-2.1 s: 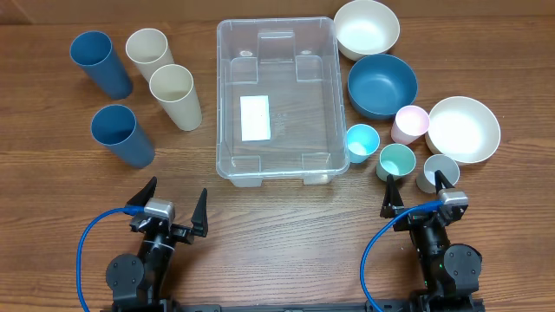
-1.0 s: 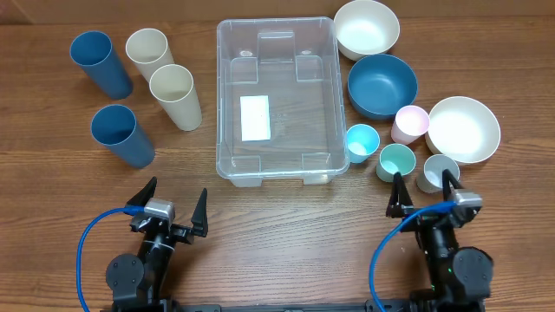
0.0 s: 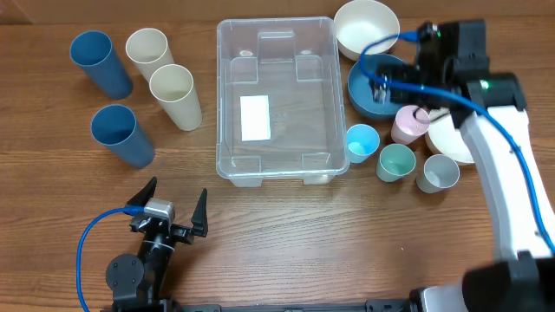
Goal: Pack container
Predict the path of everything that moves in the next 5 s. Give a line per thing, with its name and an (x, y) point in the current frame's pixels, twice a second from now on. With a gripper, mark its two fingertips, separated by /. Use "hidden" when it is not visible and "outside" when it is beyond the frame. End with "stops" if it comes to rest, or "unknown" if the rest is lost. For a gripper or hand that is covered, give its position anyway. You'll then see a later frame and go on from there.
blue bowl: (382, 87) (382, 87) (382, 87) (378, 88) (373, 87) (342, 73) (298, 56) (271, 57) (274, 75) (277, 79) (278, 79)
robot's right gripper: (370, 81)/(414, 82) (400, 70)/(442, 72) (391, 83)/(419, 84) (397, 85)/(409, 86) (401, 83)/(401, 83) (410, 57)/(410, 57) (371, 42)/(371, 42) (304, 38)/(304, 38) (300, 55)/(302, 55) (285, 35)/(315, 29) outside/(424, 9)

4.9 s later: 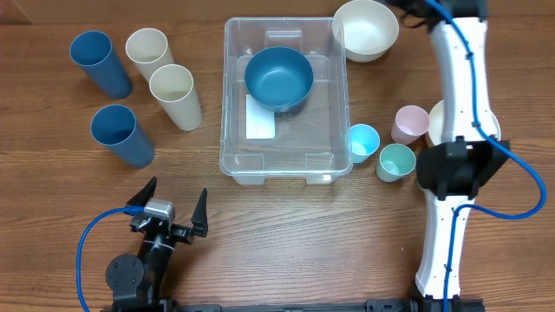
cream bowl: (366, 29) (366, 29) (362, 33) (402, 13) (360, 28) (304, 62) (282, 76) stops
cream bowl: (463, 130) (463, 130) (463, 130) (463, 130) (463, 130) (463, 130) (463, 130) (463, 130) (467, 122) (473, 108) (480, 94)
robot's right gripper: outside (375, 30)/(394, 43) (388, 50)/(389, 50) (433, 28)/(433, 28) (335, 23)/(335, 23) (316, 64)/(316, 64) (304, 69)/(324, 69) (414, 44)/(446, 60) (505, 117)/(531, 144) (482, 149)/(492, 158) (503, 117)/(503, 117)

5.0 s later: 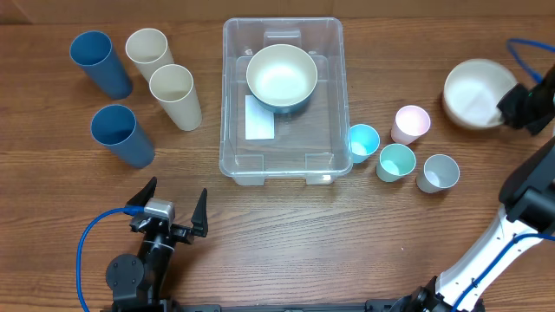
cream bowl: (480, 94) (361, 67) (285, 58) (279, 70) stops
small pink cup: (410, 124) (410, 124) (410, 124) hidden (410, 124) (410, 124) (411, 121) (403, 102) (338, 84) (286, 75) (291, 101)
robot's right gripper: (503, 117)/(503, 117) (424, 37)/(424, 37) (313, 60)/(313, 60) (300, 67)/(324, 65) (340, 41)/(384, 46) (419, 99)/(458, 117) (414, 124)/(441, 136) (437, 96)/(437, 96) (367, 51)/(367, 51) (301, 75)/(302, 75) (304, 105)/(305, 105)

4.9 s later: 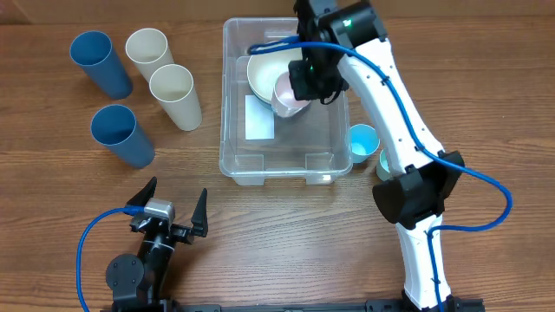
small pink cup: (290, 94) (292, 125) (290, 129) stops
small light blue cup: (362, 143) (362, 143) (362, 143) (362, 143) (361, 139) (351, 117) (310, 89) (300, 108) (290, 127) stops
robot's right gripper: (305, 97)/(305, 97) (301, 124)/(309, 122) (300, 98)/(317, 95) (389, 101)/(407, 104) (365, 131)/(380, 134) (385, 114)/(385, 114) (328, 89)/(328, 89) (312, 113)/(314, 113) (315, 112)/(347, 106) (394, 114)/(429, 122) (395, 152)/(420, 159)

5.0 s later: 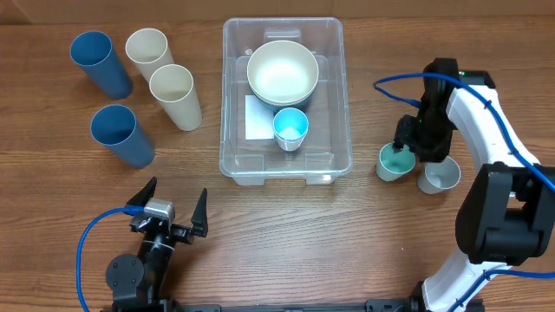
small green cup: (395, 162) (395, 114) (296, 88) (289, 116) (290, 124) stops
small grey cup: (438, 173) (438, 173) hidden hidden hidden (438, 173) (441, 164) (449, 141) (408, 68) (305, 95) (302, 114)
robot's right gripper: (395, 152)/(420, 159) (410, 117)/(410, 117) (315, 90)/(315, 90) (304, 115)/(304, 115) (296, 118)/(325, 113) (374, 80)/(414, 89) (448, 156)/(477, 180) (448, 183)/(448, 184) (403, 65)/(403, 65) (322, 103)/(322, 103) (315, 115)/(315, 115)

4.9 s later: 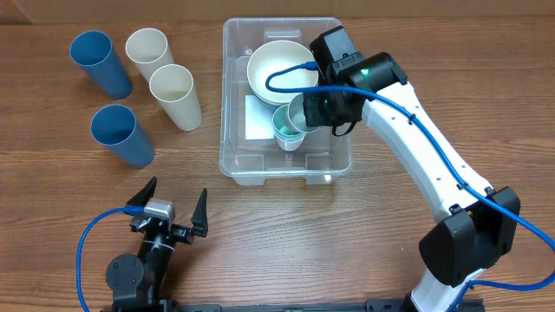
small grey cup: (304, 113) (295, 118) (290, 120) (290, 120) (290, 120) (290, 120) (290, 120) (290, 120) (290, 120) hidden hidden
tall blue cup: (122, 135) (122, 135) (122, 135) (122, 135) (122, 135) (122, 135) (152, 127) (227, 106) (291, 95) (312, 125) (320, 143)
robot's left gripper: (158, 179)/(204, 190) (158, 179)/(204, 190) (158, 179)/(204, 190) (174, 176)/(217, 195) (150, 117)/(199, 128) (108, 135)/(155, 114) (139, 122)/(139, 122) (126, 108)/(126, 108) (324, 115)/(324, 115) (331, 132)/(331, 132) (336, 137)/(336, 138)
robot's right gripper: (316, 116)/(316, 116) (295, 116)/(328, 113) (469, 57)/(512, 87) (509, 63)/(546, 101) stops

